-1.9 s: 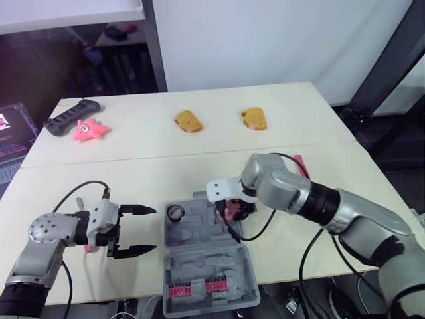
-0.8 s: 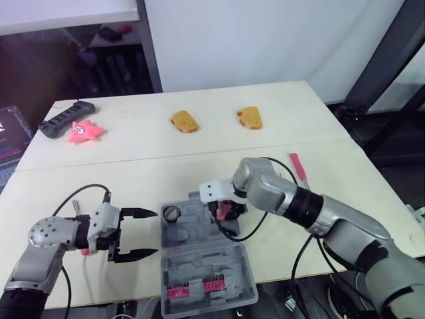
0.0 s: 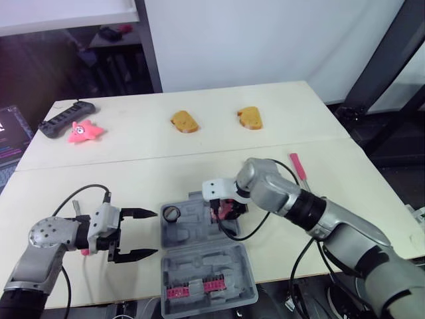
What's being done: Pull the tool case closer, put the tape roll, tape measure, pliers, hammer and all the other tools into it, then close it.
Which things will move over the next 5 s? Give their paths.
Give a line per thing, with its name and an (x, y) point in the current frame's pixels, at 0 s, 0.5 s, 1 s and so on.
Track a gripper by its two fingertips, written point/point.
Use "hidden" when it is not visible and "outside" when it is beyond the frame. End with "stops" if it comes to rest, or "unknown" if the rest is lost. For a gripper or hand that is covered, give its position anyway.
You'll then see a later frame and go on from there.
left gripper: (158, 215)/(158, 250) (158, 215)/(158, 251) (159, 215)/(159, 251) (159, 215)/(159, 251) (159, 215)/(159, 250) (158, 215)/(159, 250) (153, 212)/(155, 247) (95, 217)/(105, 246) (48, 227)/(65, 252) (118, 219)/(126, 250) (148, 214)/(152, 249)
right gripper: (222, 202)/(225, 219) (221, 199)/(224, 217) (220, 195)/(224, 215) (217, 199)/(217, 212) (218, 198)/(217, 208) (217, 197)/(216, 207) (235, 202)/(233, 213) (307, 217)/(298, 233) (348, 222)/(327, 241) (295, 202)/(275, 212) (271, 193)/(255, 199)

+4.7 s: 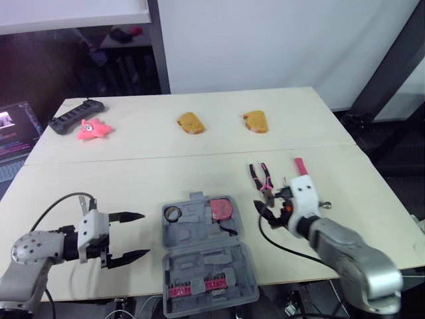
pink and black pliers: (263, 184) (260, 184) (258, 183) (256, 182) (252, 177) (225, 191) (194, 224) (193, 226) (191, 228) stops
black tape roll: (172, 214) (170, 214) (168, 215) (167, 215) (167, 215) (167, 215) (167, 215) (166, 215) (164, 216) stops
clear tester screwdriver: (289, 197) hidden hidden hidden hidden hidden hidden hidden hidden (279, 193) (280, 193)
pink-handled screwdriver: (87, 225) (84, 227) (81, 228) (80, 229) (79, 229) (80, 229) (81, 229) (79, 230) (77, 232) stops
left gripper: (145, 216)/(150, 250) (150, 213)/(153, 249) (153, 211)/(156, 247) (154, 211)/(157, 247) (151, 206)/(155, 240) (137, 206)/(142, 238) (126, 218)/(130, 251) (126, 222)/(130, 256) (126, 218)/(131, 251) (127, 215)/(131, 248) (127, 214)/(131, 247)
right gripper: (274, 195)/(254, 201) (268, 192)/(255, 198) (264, 190)/(256, 195) (262, 188)/(255, 192) (259, 183)/(252, 188) (236, 194)/(233, 200) (207, 219)/(207, 226) (204, 221)/(205, 228) (201, 224)/(202, 231) (198, 226)/(199, 233) (193, 227)/(194, 235)

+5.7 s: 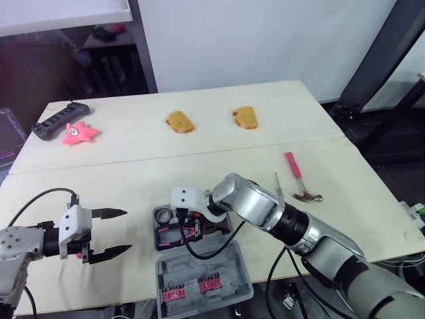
grey tool case: (200, 257) (199, 258) (198, 260) (198, 260) (199, 259) (200, 258) (200, 257) (206, 244) (212, 221) (211, 215) (207, 216)
pink tape measure: hidden hidden hidden (211, 211) (211, 211) (212, 210) (214, 209) (220, 201) (229, 186) (230, 183) (226, 183)
pink and black pliers: (191, 233) (190, 234) (190, 236) (190, 236) (190, 235) (191, 235) (192, 234) (198, 222) (207, 203) (207, 198) (203, 198)
black tape roll: (163, 216) (163, 217) (162, 220) (161, 219) (162, 218) (163, 217) (164, 216) (173, 205) (185, 186) (187, 181) (183, 181)
clear tester screwdriver: (280, 193) (278, 194) (277, 198) (278, 195) (279, 195) (280, 195) (282, 195) (286, 196) (291, 198) (289, 197) (285, 196)
pink-handled screwdriver: (76, 232) (75, 233) (75, 235) (75, 235) (75, 234) (77, 232) (79, 230) (84, 227) (90, 223) (88, 225) (84, 228)
left gripper: (127, 213)/(132, 245) (128, 213)/(132, 245) (129, 214)/(134, 246) (131, 215)/(135, 248) (133, 218)/(137, 249) (143, 236)/(145, 253) (153, 253)/(153, 258) (166, 240)/(166, 242) (180, 216)/(179, 218) (181, 208)/(180, 210) (177, 209)/(176, 211)
right gripper: (185, 229)/(187, 238) (187, 227)/(188, 231) (184, 230)/(184, 234) (179, 233)/(179, 236) (189, 234)/(190, 237) (214, 241)/(214, 244) (239, 247)/(239, 250) (241, 232)/(241, 235) (242, 211)/(242, 214) (240, 207)/(240, 209) (237, 207)/(237, 209)

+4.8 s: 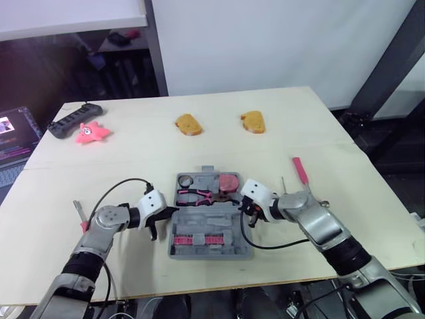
grey tool case: (209, 215) (205, 216) (199, 223) (196, 226) (196, 227) (199, 226) stops
pink tape measure: (228, 183) (223, 183) (216, 187) (212, 189) (211, 189) (215, 188) stops
pink and black pliers: (205, 197) (200, 199) (192, 205) (188, 208) (188, 208) (192, 206) stops
black tape roll: (185, 181) (179, 182) (171, 189) (167, 192) (166, 192) (170, 190) stops
clear tester screwdriver: (286, 196) (282, 195) (280, 194) (279, 194) (279, 194) (284, 195) (286, 195) (286, 196) (287, 196) (284, 196) (276, 200)
pink-handled screwdriver: (86, 227) (80, 230) (78, 233) (76, 234) (76, 234) (81, 229) stops
left gripper: (179, 209)/(178, 211) (174, 211)/(173, 212) (166, 219)/(165, 221) (163, 222)/(161, 224) (162, 223)/(161, 225) (92, 209)/(99, 221) (26, 224)/(46, 240) (72, 222)/(87, 245) (127, 215)/(134, 245) (143, 211)/(148, 243) (145, 211)/(150, 242)
right gripper: (238, 207)/(238, 209) (234, 207)/(234, 209) (227, 210)/(227, 213) (223, 212)/(223, 215) (228, 210)/(228, 213) (297, 211)/(292, 219) (346, 214)/(329, 233) (322, 206)/(301, 219) (295, 199)/(274, 204) (287, 200)/(272, 202) (280, 205)/(277, 211)

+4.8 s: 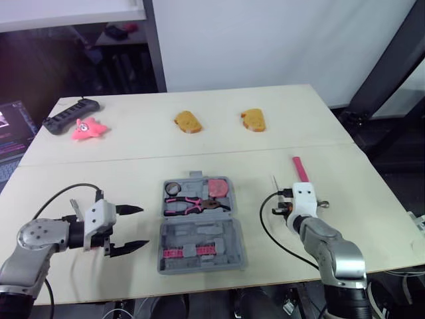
clear tester screwdriver: (280, 195) (272, 207) (263, 218) (257, 227) (257, 227) (259, 226) (258, 224) (258, 222) (267, 228) stops
left gripper: (144, 210)/(149, 241) (147, 211)/(151, 243) (149, 213)/(153, 245) (152, 216)/(155, 249) (154, 223)/(156, 258) (155, 218)/(158, 253) (154, 214)/(159, 247) (153, 212)/(159, 244) (153, 214)/(159, 246) (152, 210)/(158, 242) (152, 208)/(157, 239)
right gripper: (282, 203)/(278, 205) (277, 206)/(276, 218) (271, 209)/(274, 231) (263, 213)/(272, 239) (249, 221)/(267, 229) (254, 219)/(266, 225) (255, 219)/(261, 224) (256, 221)/(254, 224) (267, 223)/(263, 227) (272, 228)/(255, 237) (272, 227)/(253, 234)

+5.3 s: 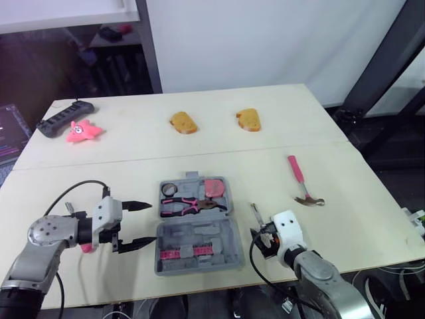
clear tester screwdriver: (264, 228) (265, 221) (236, 207) (210, 225) (195, 227) (192, 227) stops
left gripper: (152, 206)/(157, 237) (151, 206)/(156, 237) (141, 207)/(147, 238) (130, 218)/(134, 249) (131, 220)/(134, 252) (132, 219)/(135, 251) stops
right gripper: (269, 225)/(250, 229) (267, 219)/(259, 223) (235, 203)/(234, 208) (206, 221)/(205, 226) (196, 223)/(196, 228) (190, 224)/(190, 228) (186, 221)/(185, 231) (185, 216)/(183, 233) (186, 223)/(186, 227) (188, 224)/(188, 228) (191, 207)/(192, 213)

